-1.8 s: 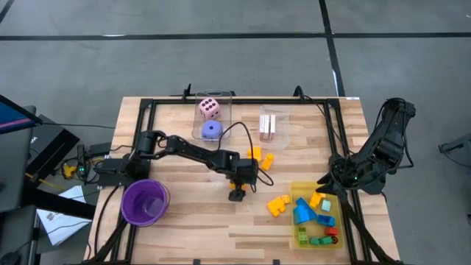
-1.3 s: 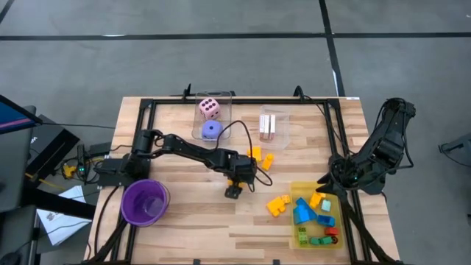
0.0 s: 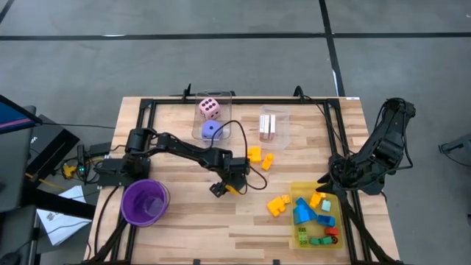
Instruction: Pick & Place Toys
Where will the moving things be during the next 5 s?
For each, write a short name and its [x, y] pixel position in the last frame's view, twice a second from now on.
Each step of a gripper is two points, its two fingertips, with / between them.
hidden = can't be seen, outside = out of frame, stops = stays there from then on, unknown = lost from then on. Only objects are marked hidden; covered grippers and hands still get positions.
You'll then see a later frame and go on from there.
large yellow toy block: [233, 186] [235, 186] [238, 187] [244, 185] [244, 185] [247, 184] [253, 185] stops
robot's left gripper: [239, 179]/[229, 190] [238, 179]/[230, 190] [240, 179]/[234, 189] [245, 179]/[240, 189] [249, 178]/[241, 191] [248, 175]/[240, 189] [248, 178]/[243, 191] [247, 178]/[245, 192] [257, 177]/[258, 196] [253, 173]/[259, 191] [250, 176]/[255, 192]

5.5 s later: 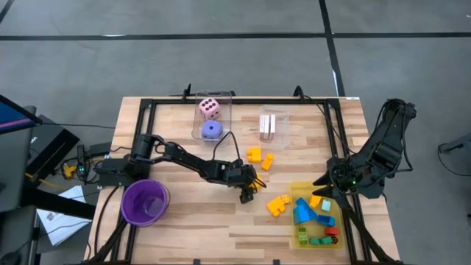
large yellow toy block: [254, 184] [256, 182] [259, 179] [261, 177] [262, 173] [263, 169] [264, 168] [270, 170] [290, 176] [304, 185] [300, 192]
robot's left gripper: [251, 180]/[254, 191] [258, 180]/[260, 191] [262, 172]/[261, 181] [262, 177]/[259, 184] [262, 178]/[259, 184] [266, 168]/[262, 172] [266, 169]/[262, 173] [267, 164]/[263, 171] [265, 151]/[263, 160] stops
robot's right gripper: [313, 193]/[313, 185] [307, 186]/[307, 176] [299, 178]/[296, 166] [279, 176]/[277, 160] [270, 183]/[265, 166] [268, 180]/[262, 163] [265, 176]/[261, 163] [266, 174]/[264, 166] [293, 179]/[292, 172] [311, 188]/[310, 181] [303, 195]/[302, 188]

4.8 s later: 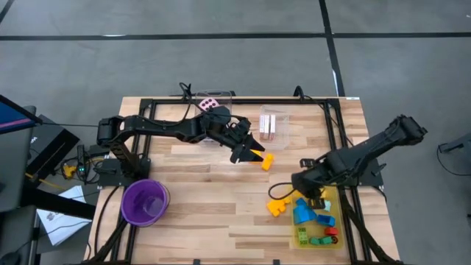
robot's left gripper: [264, 151]/[263, 160] [264, 152]/[263, 161] [264, 154]/[263, 163] [264, 154]/[263, 163] [264, 154]/[263, 163] [264, 154]/[263, 163] [264, 155]/[263, 164] [264, 157]/[263, 165] [264, 158]/[262, 167] [262, 159]/[262, 172] [264, 156]/[268, 172]
robot's right gripper: [305, 194]/[303, 187] [300, 195]/[299, 188] [299, 195]/[298, 189] [297, 192]/[297, 186] [296, 193]/[296, 185] [298, 194]/[298, 185] [299, 179]/[301, 173] [297, 176]/[297, 176] [295, 179]/[295, 179] [294, 165]/[294, 164] [295, 168]/[298, 158]

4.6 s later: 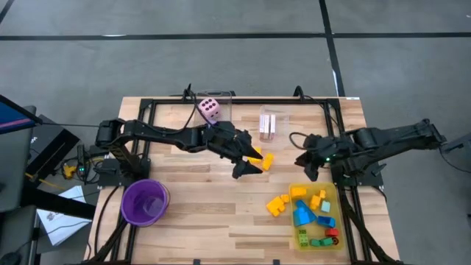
narrow yellow toy block: [267, 161] [267, 161] [267, 161] [268, 161] [268, 162] [271, 163] [275, 166] [280, 166] [280, 166] [280, 166] [297, 171]
robot's left gripper: [262, 158]/[263, 171] [268, 156]/[274, 172] [264, 151]/[275, 163] [264, 156]/[273, 167] [264, 156]/[271, 163] [265, 162]/[269, 166] [278, 168]/[280, 174] [282, 165]/[283, 172] [282, 165]/[283, 172] [283, 164]/[284, 171] [276, 159]/[278, 170]
robot's right gripper: [294, 163]/[295, 161] [295, 169]/[298, 158] [299, 164]/[301, 155] [300, 163]/[302, 153] [300, 163]/[301, 153] [300, 162]/[301, 153] [301, 167]/[300, 155] [290, 169]/[288, 155] [282, 171]/[281, 157] [282, 169]/[281, 163] [290, 168]/[290, 162]

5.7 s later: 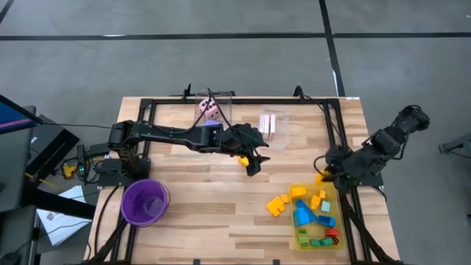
narrow yellow toy block: [322, 177] [321, 183] [316, 188] [312, 193] stops
robot's left gripper: [266, 146]/[270, 158] [266, 145]/[269, 158] [266, 146]/[269, 158] [266, 146]/[269, 158] [266, 146]/[270, 158] [266, 147]/[270, 159] [266, 147]/[270, 159] [264, 148]/[268, 160] [266, 150]/[271, 162] [248, 130]/[262, 142] [245, 148]/[262, 156]
robot's right gripper: [321, 179]/[322, 173] [320, 188]/[321, 182] [319, 192]/[319, 186] [314, 191]/[314, 185] [312, 195]/[311, 188] [312, 197]/[312, 187] [312, 193]/[312, 183] [306, 182]/[307, 173] [306, 175]/[307, 166] stops

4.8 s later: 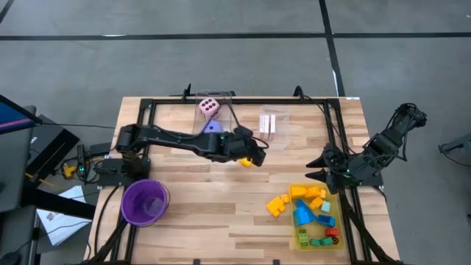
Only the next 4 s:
square yellow toy block: [245, 158] [247, 158] [250, 157] [251, 157] [251, 157] [260, 166] [274, 172] [280, 170] [279, 172]
robot's left gripper: [244, 139]/[261, 148] [242, 153]/[257, 161] [240, 156]/[256, 163] [239, 158]/[255, 165] [240, 159]/[253, 163] [246, 166]/[257, 172] [269, 175]/[274, 184] [276, 168]/[280, 176] [275, 172]/[278, 180]
robot's right gripper: [306, 175]/[306, 167] [305, 175]/[306, 167] [306, 175]/[306, 167] [306, 175]/[306, 167] [306, 175]/[306, 167] [306, 175]/[306, 167] [304, 178]/[303, 167] [293, 170]/[293, 158] [290, 170]/[289, 157]

